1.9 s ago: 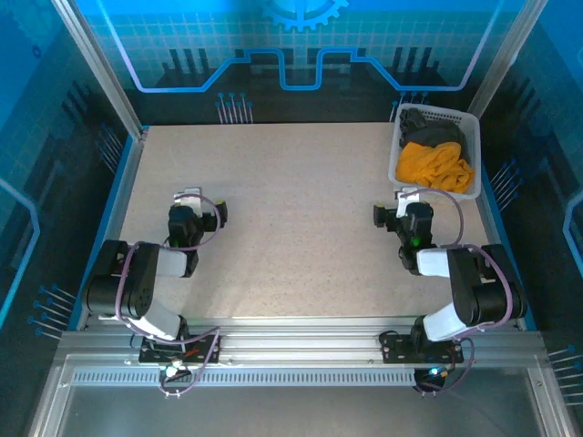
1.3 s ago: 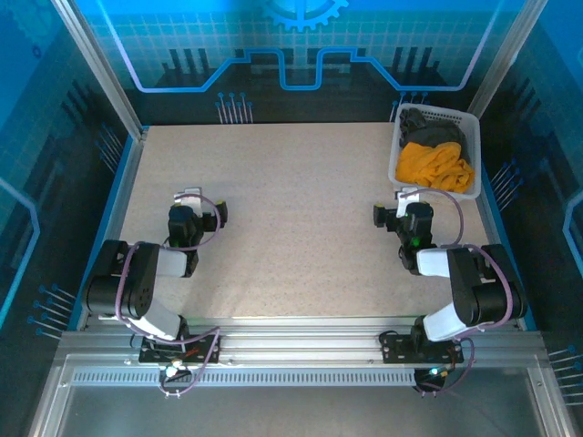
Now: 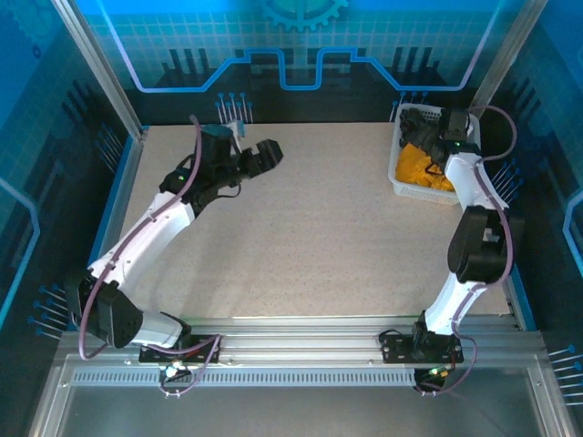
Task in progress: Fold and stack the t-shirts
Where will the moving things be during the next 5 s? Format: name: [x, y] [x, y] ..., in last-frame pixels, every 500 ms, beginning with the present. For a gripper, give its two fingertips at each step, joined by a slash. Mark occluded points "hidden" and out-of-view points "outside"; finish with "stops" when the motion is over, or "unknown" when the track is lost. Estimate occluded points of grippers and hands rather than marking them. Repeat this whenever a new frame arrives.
orange t-shirt: [435, 167] [433, 167] [428, 162] [400, 114] [330, 157] [290, 210] [289, 216] [284, 216] [285, 214] [263, 216] [248, 218]
robot's left gripper: [252, 163]/[277, 151] [269, 172]/[292, 162] [270, 176]/[292, 166] [263, 181]/[285, 171] [224, 182]/[250, 170] [232, 231]/[254, 221] [291, 245]/[313, 241] [294, 257]/[312, 253] [305, 233]/[306, 233] [231, 176]/[231, 176] [172, 197]/[172, 197]
robot's right gripper: [423, 140]/[447, 158] [429, 158]/[435, 165] [424, 135]/[424, 136] [399, 64]/[400, 65] [284, 66]/[303, 69] [319, 165]/[340, 168] [348, 216]/[366, 221] [360, 217]/[379, 223] [364, 219]/[382, 225] [352, 211]/[370, 216] [304, 222]/[323, 224]

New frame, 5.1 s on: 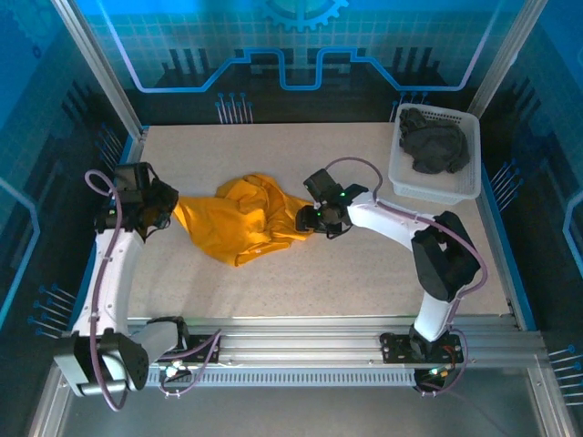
orange t-shirt: [247, 218] [243, 219] [243, 219] [257, 217] [274, 213] [268, 216] [251, 223] [244, 225] [242, 226] [242, 226] [247, 213]
robot's left gripper: [171, 199]/[171, 198] [161, 192]/[166, 184] [243, 229]/[259, 222] [275, 249]/[296, 251] [303, 249]/[325, 259] [304, 242]/[304, 242] [220, 238]/[220, 238] [205, 238]/[205, 238] [204, 239]/[204, 239] [204, 239]/[204, 238] [206, 229]/[206, 229]
robot's right gripper: [302, 226]/[320, 228] [309, 218]/[327, 221] [315, 214]/[331, 215] [346, 200]/[347, 200] [359, 192]/[360, 192] [366, 206]/[366, 206] [330, 238]/[347, 242] [289, 209]/[303, 211] [284, 208]/[299, 210] [283, 206]/[300, 209] [286, 203]/[287, 203]

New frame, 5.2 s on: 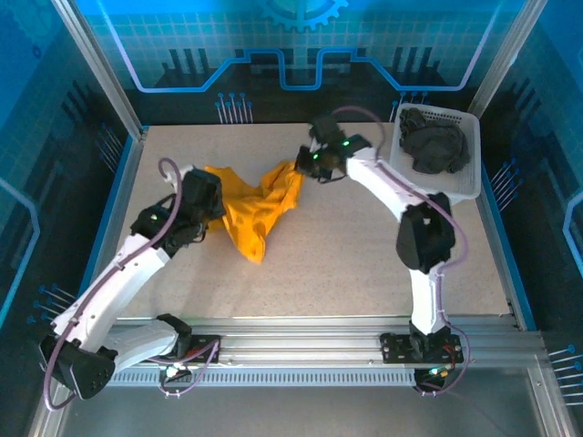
orange t-shirt: [250, 204] [274, 154] [274, 159] [266, 191] [282, 209] [281, 210] [277, 211] stops
robot's left gripper: [206, 201]/[206, 201] [183, 128]/[184, 128] [139, 94]/[139, 93] [205, 116]/[217, 106] [225, 241]/[239, 231] [253, 284]/[265, 276] [218, 275]/[218, 275] [210, 270]/[210, 270] [200, 270]/[201, 270] [187, 260]/[187, 260] [191, 260]/[191, 259]
robot's right gripper: [298, 171]/[298, 171] [340, 100]/[341, 101] [381, 106]/[381, 106] [336, 153]/[348, 161] [336, 217]/[351, 219] [341, 232]/[357, 234] [326, 226]/[343, 226] [312, 225]/[322, 222] [347, 191]/[348, 191] [376, 180]/[384, 182] [391, 202]/[400, 204]

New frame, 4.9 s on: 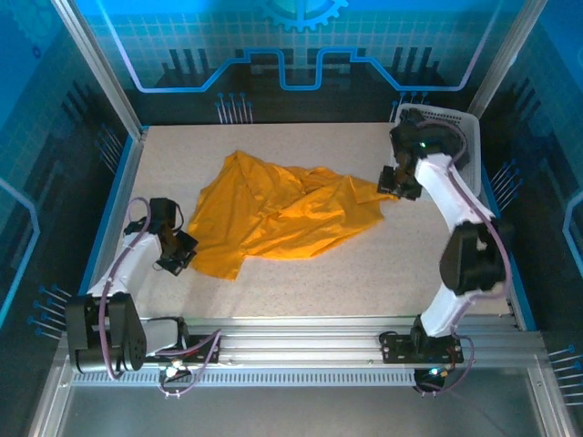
orange t-shirt: [275, 214] [275, 214] [275, 214] [274, 213] [272, 210] [273, 210] [274, 210] [277, 204] [285, 196] [287, 188] [277, 168]
white plastic basket: [435, 153] [435, 153] [435, 150] [435, 150] [435, 150] [435, 150] [435, 150] [435, 150] [443, 152] [454, 154] [454, 154]
robot's left gripper: [190, 259]/[191, 259] [191, 260]/[192, 260] [192, 260]/[192, 259] [192, 260]/[193, 259] [193, 258]/[194, 257] [195, 256]/[196, 256] [196, 254]/[196, 254] [202, 248]/[202, 248] [217, 238]/[218, 238] [221, 234]/[221, 234] [184, 144]/[184, 143]
robot's right gripper: [385, 192]/[401, 195] [375, 225]/[390, 229] [377, 218]/[377, 218] [361, 180]/[362, 180] [345, 194]/[362, 197] [355, 212]/[374, 213] [361, 211]/[363, 211] [361, 170]/[361, 170] [394, 187]/[395, 187] [393, 179]/[393, 179] [384, 134]/[384, 135]

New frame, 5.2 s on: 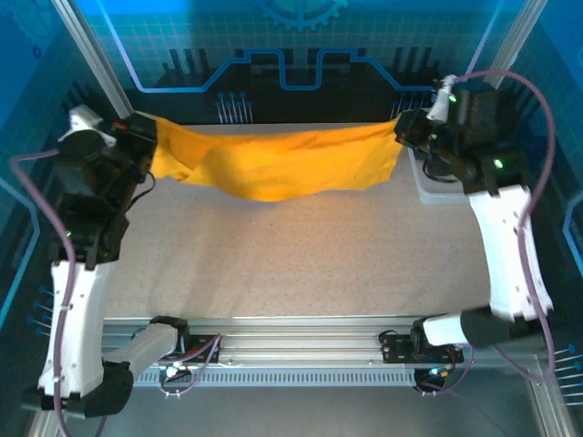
orange t-shirt: [273, 160] [268, 149] [262, 138] [283, 165] [290, 179] [289, 181] [286, 189] [282, 201] [281, 203] [281, 203] [285, 206]
robot's left gripper: [148, 117]/[148, 116] [124, 58]/[124, 57] [144, 47]/[144, 47] [173, 152]/[173, 152] [203, 254]/[208, 239] [219, 262]/[226, 250] [231, 267]/[232, 265] [216, 290]/[216, 290] [214, 295]/[214, 295] [213, 293]/[214, 293] [205, 301]/[205, 301]
robot's right gripper: [398, 123]/[399, 123] [393, 94]/[393, 94] [380, 58]/[380, 59] [409, 144]/[410, 145] [394, 215]/[408, 225] [387, 220]/[402, 227] [387, 220]/[401, 226] [391, 231]/[405, 238] [393, 245]/[404, 252] [393, 243]/[394, 244] [398, 261]/[399, 261]

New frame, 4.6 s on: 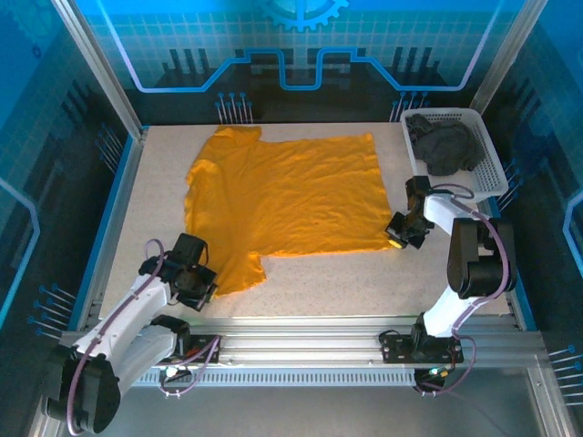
robot's left gripper: [213, 293]/[213, 293] [205, 301]/[205, 301] [216, 238]/[216, 238] [211, 203]/[211, 203] [212, 185]/[212, 185] [214, 181]/[214, 181] [213, 179]/[218, 174] [178, 223]/[189, 208] [188, 243]/[193, 232] [186, 228]/[186, 228] [176, 239]/[177, 239]
robot's right gripper: [393, 243]/[394, 243] [399, 268]/[399, 268] [395, 249]/[396, 249] [395, 228]/[396, 228] [395, 218]/[396, 219] [392, 210]/[393, 210] [388, 203]/[391, 205] [386, 202]/[403, 212] [381, 229]/[395, 239] [389, 232]/[389, 232] [399, 242]/[400, 242]

